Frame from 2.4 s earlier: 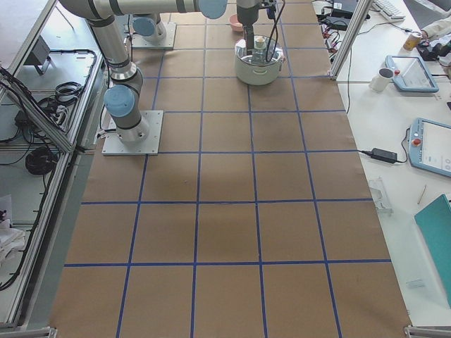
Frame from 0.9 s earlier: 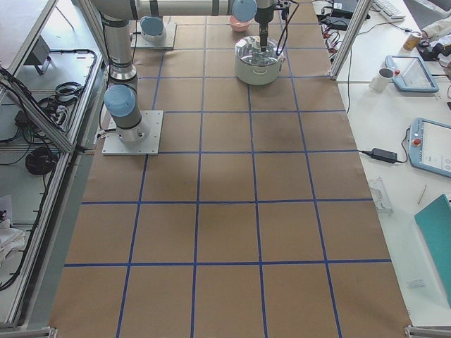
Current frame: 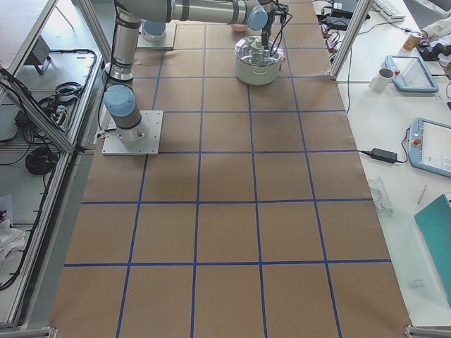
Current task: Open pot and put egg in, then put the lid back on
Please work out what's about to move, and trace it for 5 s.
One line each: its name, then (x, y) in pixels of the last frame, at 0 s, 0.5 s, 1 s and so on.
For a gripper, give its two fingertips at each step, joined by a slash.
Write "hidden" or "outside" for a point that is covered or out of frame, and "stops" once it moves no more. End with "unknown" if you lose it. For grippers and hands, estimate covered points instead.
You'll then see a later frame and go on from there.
glass pot lid: (259, 49) (259, 49) (259, 49) (261, 52) (262, 54) (264, 56) (266, 78) (267, 93) (266, 96) stops
robot's left gripper: (243, 18)/(239, 24) (240, 19)/(236, 25) (240, 20)/(237, 26) (240, 21)/(238, 27) (239, 22)/(238, 28) (239, 24)/(237, 28) (238, 25)/(237, 28) (239, 25)/(238, 28) (239, 25)/(238, 28) (239, 19)/(238, 22) (248, 11)/(246, 14)
robot's right gripper: (269, 36)/(266, 49) (264, 36)/(261, 48) (261, 38)/(259, 49) (260, 41)/(259, 48) (259, 38)/(258, 45) (267, 47)/(266, 54) (271, 69)/(272, 78) (270, 82)/(272, 91) (268, 85)/(271, 94) stops

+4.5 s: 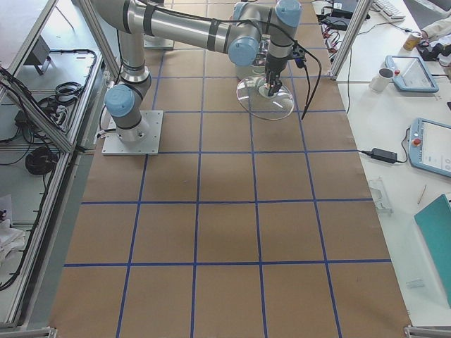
glass pot lid: (265, 98) (265, 98) (265, 98) (265, 98) (265, 98) (265, 98) (265, 98) (264, 98) (266, 94) (270, 85) (274, 76)
brown egg: hidden hidden hidden (264, 44) hidden hidden hidden hidden (257, 61) hidden hidden
robot's left gripper: (239, 18)/(238, 21) (248, 11)/(247, 14) (261, 28)/(259, 31) (260, 50)/(257, 54) (256, 53)/(252, 58) (256, 53)/(252, 58) (257, 56)/(252, 60) (258, 54)/(252, 60) (257, 40)/(248, 48) (246, 2)/(241, 11) outside
robot's right gripper: (268, 86)/(271, 95) (268, 86)/(271, 95) (268, 86)/(271, 95) (268, 86)/(270, 95) (268, 86)/(270, 95) (268, 86)/(270, 95) (268, 86)/(270, 95) (268, 86)/(270, 95) (268, 86)/(270, 95) (271, 80)/(272, 89) (277, 65)/(277, 74)

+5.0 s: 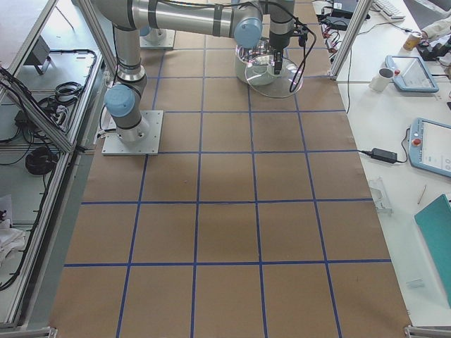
glass pot lid: (274, 75) (274, 62) (272, 53) (269, 49) (265, 46) (263, 47) stops
robot's right gripper: (277, 65)/(277, 73) (276, 51)/(275, 59) (276, 42)/(275, 49) (272, 39)/(270, 46) (268, 36)/(266, 43) (263, 36)/(261, 43) (260, 39)/(259, 46) stops

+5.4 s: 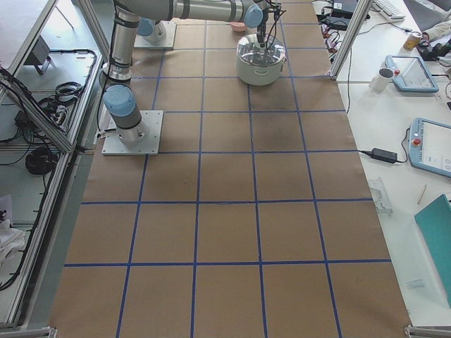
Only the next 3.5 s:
robot's right gripper: (264, 40)/(263, 47) (264, 40)/(263, 46) (265, 39)/(263, 47) (266, 35)/(265, 47) (266, 33)/(266, 46) (253, 31)/(255, 46) (243, 32)/(245, 47) (241, 33)/(244, 48)

